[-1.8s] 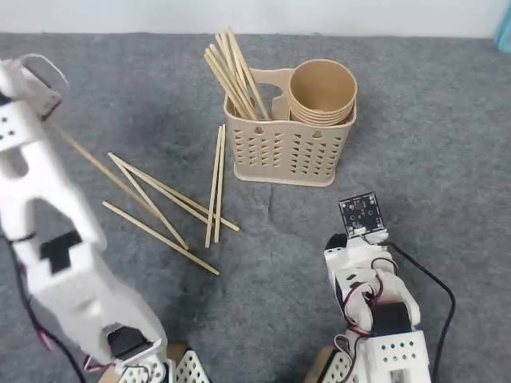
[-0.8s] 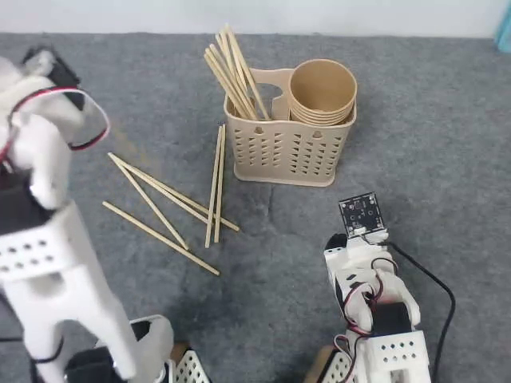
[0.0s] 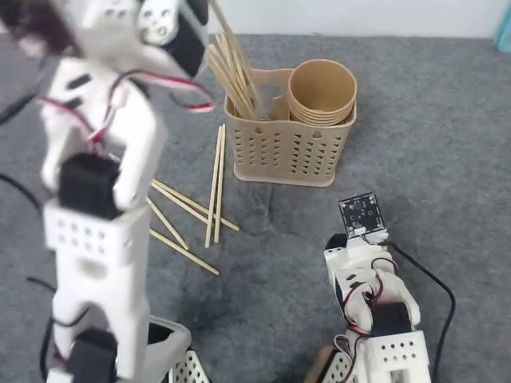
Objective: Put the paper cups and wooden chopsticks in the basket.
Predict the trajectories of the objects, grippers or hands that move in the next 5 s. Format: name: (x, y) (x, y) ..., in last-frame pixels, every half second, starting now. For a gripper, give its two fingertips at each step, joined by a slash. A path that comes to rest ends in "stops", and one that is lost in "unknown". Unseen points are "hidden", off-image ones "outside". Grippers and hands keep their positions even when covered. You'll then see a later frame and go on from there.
wooden chopstick: (238, 56) (242, 79) (243, 101) (235, 113) stops
wooden chopstick: (220, 184) (220, 184) (220, 184) (220, 184) (220, 184) (220, 184) (220, 184) (219, 185) (228, 207) (289, 265) (303, 265)
wooden chopstick: (213, 187) (213, 187) (213, 187) (213, 187) (213, 187) (213, 187) (213, 187) (209, 187) (194, 188) stops
left gripper: (204, 0)/(213, 0) (210, 0)/(235, 0) (187, 12)/(224, 11) (78, 74)/(110, 67) (78, 132)/(103, 123) (78, 190)/(96, 179) (79, 238)/(93, 225) (81, 243)/(99, 233) stops
right gripper: (333, 239)/(343, 236) (333, 239)/(343, 236) (333, 239)/(343, 236) (325, 238)/(335, 235) (287, 233)/(299, 227) (248, 227)/(263, 219) (217, 224)/(233, 213) (215, 224)/(228, 216) (232, 230)/(238, 226) (280, 264)/(286, 258) (284, 261)/(293, 252)

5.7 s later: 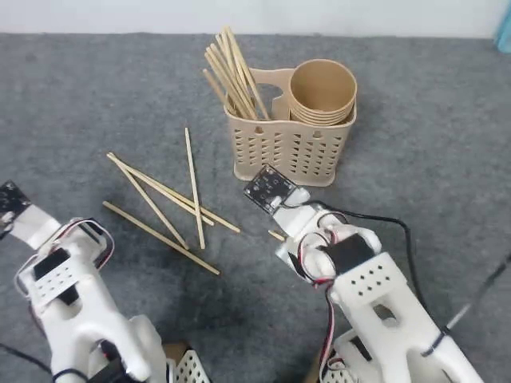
wooden chopstick: (323, 265) hidden hidden hidden (268, 149) (272, 78) (273, 91) (254, 102) (241, 101) stops
right gripper: (291, 258)/(303, 244) (285, 251)/(294, 241) (279, 244)/(285, 238) (270, 184)/(277, 180) (259, 90)/(268, 86) (269, 23)/(280, 21) (266, 47)/(285, 45) (240, 65)/(268, 53) (202, 129)/(228, 113) (184, 197)/(203, 185) (196, 200)/(210, 192)

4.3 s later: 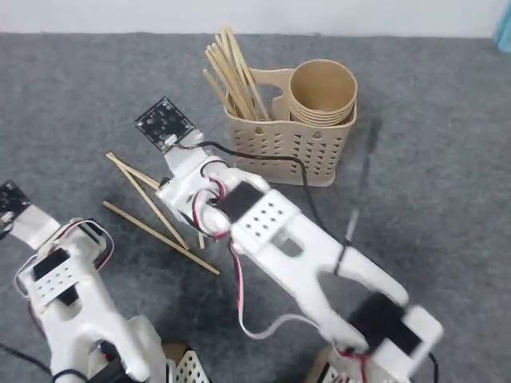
wooden chopstick: (194, 188) (194, 188) (205, 185) (211, 195) (251, 234) (291, 257) (323, 275) hidden hidden (313, 264) (303, 229)
right gripper: (180, 194)/(200, 180) (190, 203)/(208, 191) (206, 197)/(213, 192) (208, 197)/(214, 193) (237, 225)/(243, 220) (281, 252)/(287, 246) (313, 271)/(320, 265) (295, 261)/(307, 252) (281, 252)/(295, 241) (283, 235)/(289, 230) (287, 186)/(296, 181)

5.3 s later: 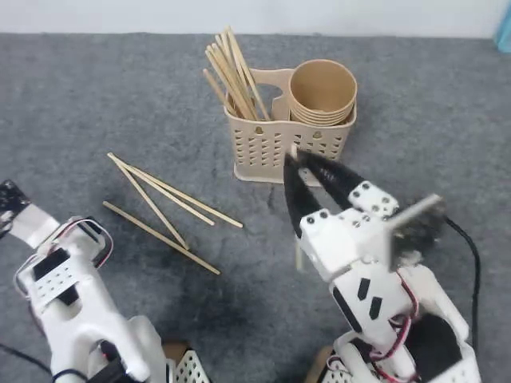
wooden chopstick: (297, 207) (289, 101) (273, 37) (279, 89) (275, 85) stops
wooden chopstick: (182, 195) (182, 195) (182, 195) (182, 195) (182, 195) (182, 195) (182, 195) (184, 195) (197, 201) (227, 217) (268, 239)
left gripper: (81, 243)/(99, 233) (81, 243)/(99, 233) (81, 243)/(99, 233) (81, 243)/(99, 233) (81, 244)/(98, 233) (78, 245)/(96, 235) (70, 243)/(88, 232) (63, 240)/(81, 230) stops
right gripper: (289, 156)/(299, 152) (303, 65)/(318, 62) (278, 7)/(288, 7) (280, 28)/(297, 27) (262, 30)/(299, 28) (180, 177)/(202, 165) (174, 190)/(193, 177) (173, 198)/(187, 187) (187, 198)/(193, 193) (211, 208)/(217, 203) (252, 227)/(257, 222)

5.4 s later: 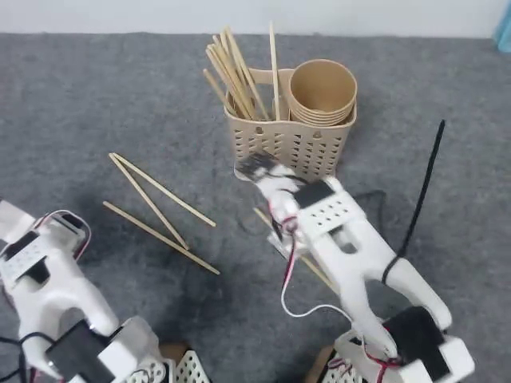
wooden chopstick: (302, 255) (306, 257) (310, 259) (315, 261) (319, 263) hidden (264, 221) (262, 228) (262, 229) (262, 229) hidden
right gripper: (284, 243)/(290, 238) (283, 242)/(293, 234) (280, 241)/(292, 231) (274, 238)/(285, 229) (267, 233)/(274, 227) (264, 224)/(271, 219) (267, 203)/(279, 197) (259, 194)/(278, 184) (228, 210)/(246, 196) (218, 210)/(228, 202) (216, 206)/(223, 201)

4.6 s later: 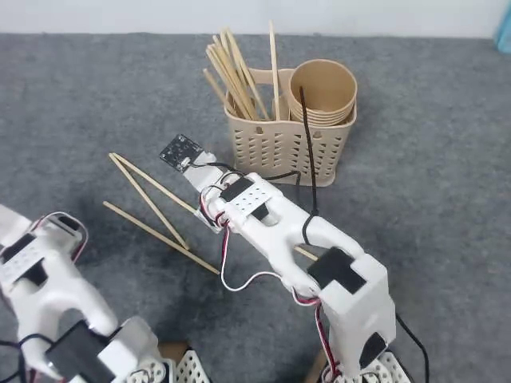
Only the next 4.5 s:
wooden chopstick: (262, 229) hidden (258, 247) (247, 152) (270, 41) (270, 80) (273, 104) (279, 106) stops
left gripper: (59, 239)/(77, 229) (59, 239)/(77, 229) (59, 239)/(77, 229) (59, 239)/(77, 229) (59, 239)/(77, 229) (59, 239)/(77, 229) (60, 239)/(77, 228) (66, 234)/(84, 223) (86, 219)/(104, 208) (96, 223)/(114, 210)
right gripper: (217, 209)/(225, 203) (216, 205)/(222, 200) (216, 199)/(222, 194) (234, 99)/(244, 95) (280, 0)/(291, 0) (269, 38)/(291, 33) (278, 86)/(309, 78) (313, 155)/(347, 147) (323, 231)/(346, 230) (319, 244)/(335, 243)

